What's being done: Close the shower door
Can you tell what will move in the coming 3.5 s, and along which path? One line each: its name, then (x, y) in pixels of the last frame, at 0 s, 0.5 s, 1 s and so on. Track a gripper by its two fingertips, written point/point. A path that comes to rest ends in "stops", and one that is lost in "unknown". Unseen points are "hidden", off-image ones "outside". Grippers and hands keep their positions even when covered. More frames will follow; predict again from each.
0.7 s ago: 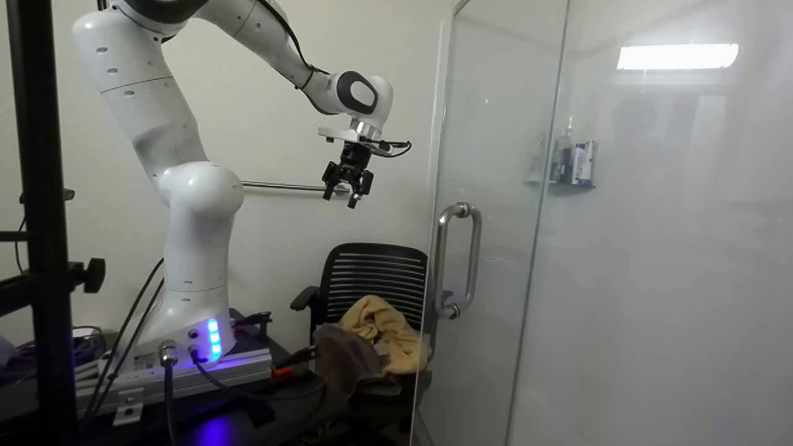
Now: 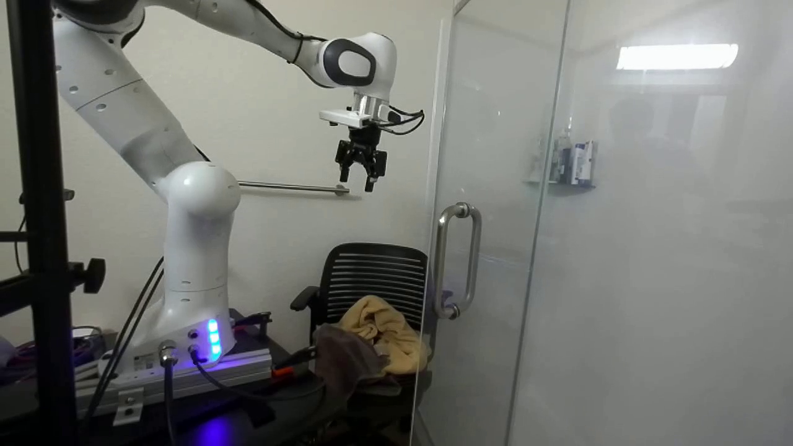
glass shower door: (619, 228) (619, 228) (619, 228) (619, 228) (624, 228) (636, 228) (650, 228) (666, 228)
black robot gripper: (343, 181)/(368, 191) (363, 157)/(393, 164) (384, 133)/(417, 137) (415, 104)/(449, 101) (433, 111)/(466, 105) (451, 127)/(480, 125) (469, 144)/(495, 146) (507, 138)/(532, 137)

